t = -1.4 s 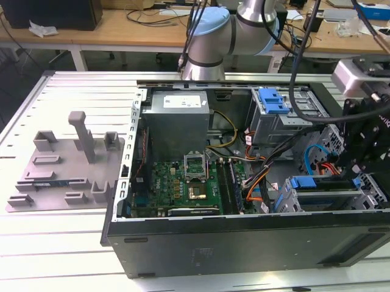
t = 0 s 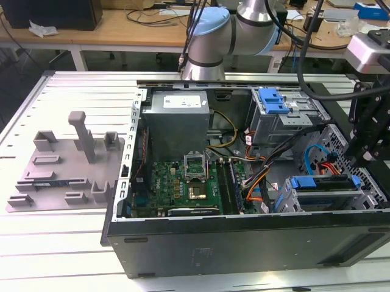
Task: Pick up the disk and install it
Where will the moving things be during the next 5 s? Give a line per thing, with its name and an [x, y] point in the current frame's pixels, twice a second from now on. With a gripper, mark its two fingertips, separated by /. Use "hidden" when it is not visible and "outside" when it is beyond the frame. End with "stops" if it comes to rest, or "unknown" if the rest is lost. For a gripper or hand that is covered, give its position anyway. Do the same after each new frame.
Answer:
gripper: [353, 149]/[359, 159] [353, 149]/[359, 159] [351, 146]/[358, 156] [348, 143]/[355, 151] [346, 140]/[353, 149] [345, 139]/[352, 147] [346, 140]/[352, 148] [346, 142]/[353, 150] [344, 143]/[352, 150] [340, 142]/[348, 150] [339, 144]/[346, 151]

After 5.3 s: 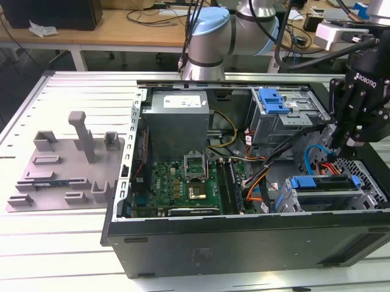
gripper: [338, 143]/[345, 151] [336, 144]/[343, 151] [335, 145]/[341, 152] [334, 146]/[340, 153] [335, 149]/[341, 157] [338, 154]/[339, 154] [338, 153]/[338, 154] [336, 152]/[337, 152] [331, 146]/[341, 157] stops

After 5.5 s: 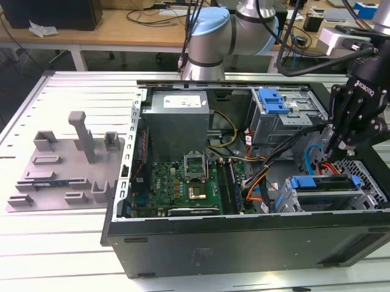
gripper: [334, 149]/[337, 153] [335, 147]/[338, 151] [335, 147]/[338, 152] [334, 150]/[337, 154] [334, 147]/[337, 151] [335, 146]/[337, 150] [335, 147]/[337, 149] [337, 145]/[339, 148] [338, 145]/[342, 150] [338, 139]/[346, 148] [340, 137]/[347, 146]

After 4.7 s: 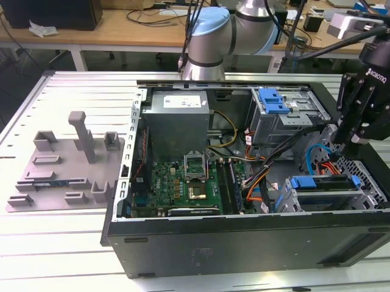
gripper: [341, 139]/[348, 148] [339, 135]/[345, 145] [344, 143]/[350, 154] [342, 145]/[349, 155] [339, 146]/[346, 156] [339, 147]/[343, 155] [337, 148]/[342, 155] [338, 150]/[340, 153] [338, 150]/[340, 153] [336, 151]/[337, 153] [335, 152]/[337, 154]

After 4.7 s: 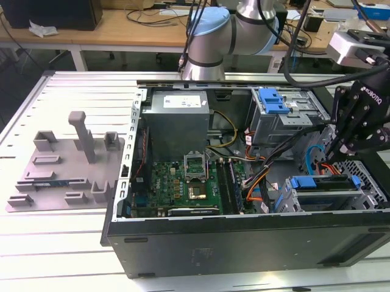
gripper: [335, 151]/[337, 154] [336, 153]/[337, 155] [336, 156]/[338, 159] [338, 159]/[340, 162] [337, 159]/[339, 162] [336, 159]/[338, 162] [335, 164]/[337, 167] stops

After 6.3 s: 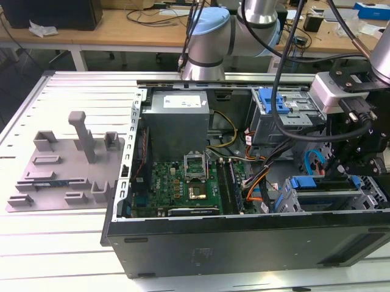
gripper: [334, 165]/[336, 168] [334, 166]/[336, 169] [334, 167]/[336, 170] [333, 168]/[334, 171] [331, 170]/[333, 173] [331, 170]/[333, 174] [331, 165]/[337, 175] [335, 156]/[341, 166] [337, 150]/[341, 156] [339, 145]/[339, 145] [339, 145]/[339, 145]

